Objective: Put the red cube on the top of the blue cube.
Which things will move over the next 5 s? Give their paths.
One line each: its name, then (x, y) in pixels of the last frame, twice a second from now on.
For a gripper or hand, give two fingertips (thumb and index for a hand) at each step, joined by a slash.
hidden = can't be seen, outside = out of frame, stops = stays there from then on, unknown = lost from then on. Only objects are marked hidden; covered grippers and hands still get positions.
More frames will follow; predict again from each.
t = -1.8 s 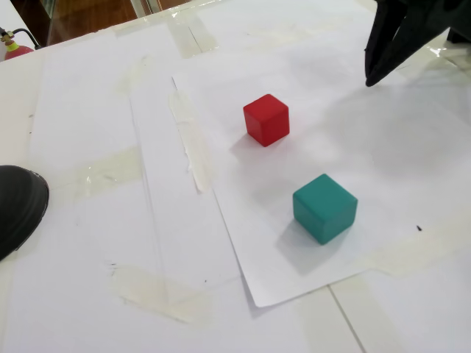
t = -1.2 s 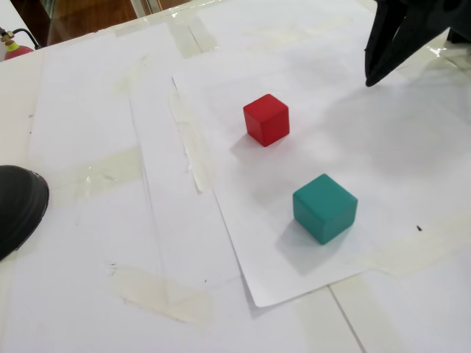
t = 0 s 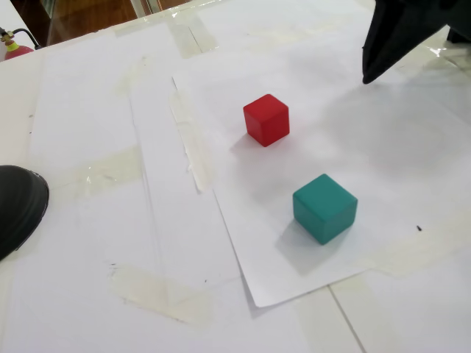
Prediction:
gripper: (363, 80)/(363, 80) (360, 76)/(360, 76) (358, 31)/(358, 31) outside outside (294, 42)/(294, 42) (276, 90)/(274, 90) (276, 99)/(254, 82) (281, 126)/(250, 103) (281, 140)/(255, 120) (279, 146)/(257, 130)

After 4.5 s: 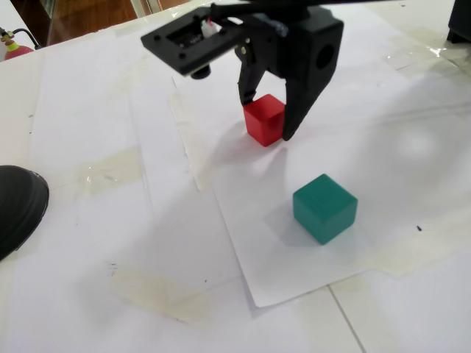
red cube: (266, 120) (266, 120) (271, 120) (291, 96) (305, 57) (325, 82) (354, 121) (356, 143) (339, 154) (323, 165) (316, 173)
gripper: (281, 140)/(255, 120) (279, 146)/(257, 130) (277, 143)/(263, 132) (300, 118)/(285, 107) (313, 86)/(297, 74) (338, 116)/(313, 102) (373, 168)/(345, 151) (380, 176)/(354, 158) (359, 196)/(334, 177) (332, 196)/(311, 178) (330, 199)/(308, 181)

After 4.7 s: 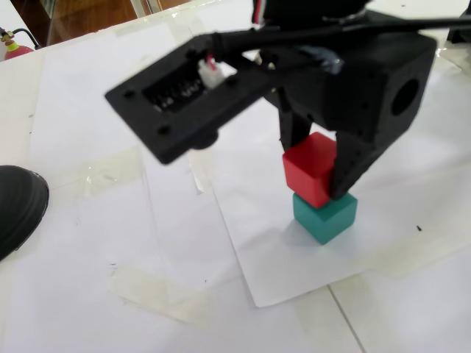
red cube: (316, 169) (316, 175) (316, 180) stops
gripper: (331, 198)/(309, 180) (332, 204)/(310, 185) (331, 210)/(309, 191) (340, 225)/(288, 180) (347, 215)/(280, 162) (401, 138)/(319, 99) outside outside (406, 23)/(406, 23) (386, 48)/(386, 48) (373, 72)/(373, 72)

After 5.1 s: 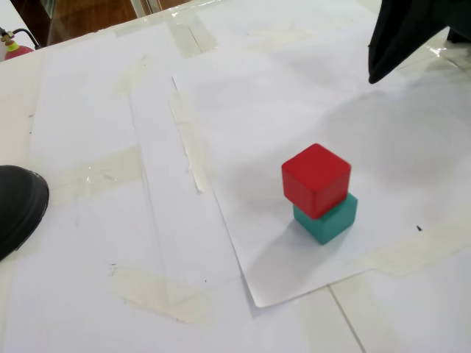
red cube: (316, 180) (316, 180) (316, 180) (316, 180) (315, 195) (314, 207) stops
teal cube: (325, 209) (325, 209) (325, 209) (325, 209) (335, 183) (312, 105) (294, 94) stops
human hand: outside outside outside (354, 199)/(256, 160) (359, 189)/(276, 165) (324, 122)/(280, 97) (347, 59)/(280, 29) outside outside outside outside
gripper: (370, 78)/(370, 78) (363, 84)/(363, 84) (362, 83)/(362, 83) (362, 83)/(362, 83) (362, 83)/(362, 83) (362, 83)/(362, 83) (363, 84)/(363, 84) (366, 86)/(366, 86) (393, 67)/(393, 67) (403, 23)/(403, 23) (379, 14)/(379, 14)

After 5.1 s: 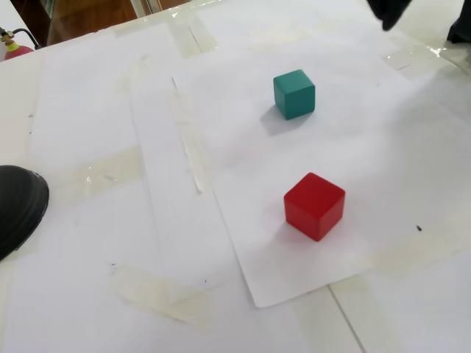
red cube: (314, 207) (314, 207) (314, 207) (314, 207) (314, 207) (314, 207) (314, 207) (318, 210) (322, 212) (324, 187) (327, 145)
gripper: (378, 25)/(378, 25) (368, 95)/(368, 95) (349, 123)/(329, 116) (336, 174)/(307, 160) (344, 205)/(296, 179) (352, 228)/(301, 197) (349, 237)/(302, 208) (343, 247)/(308, 224) (349, 247)/(312, 225) (344, 235)/(318, 219) (341, 203)/(317, 189)

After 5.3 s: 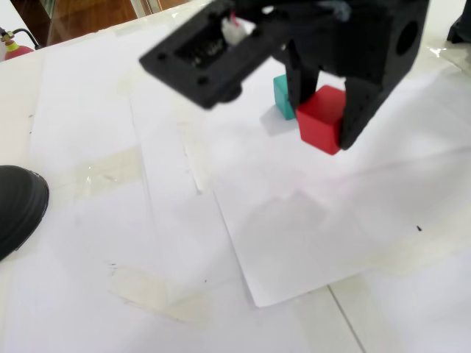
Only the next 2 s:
red cube: (328, 120) (313, 84) (297, 49) (293, 58) (293, 66)
gripper: (340, 154)/(317, 140) (319, 68)/(305, 55) (296, 63)/(285, 52) (298, 84)/(287, 73) (298, 90)/(287, 79)

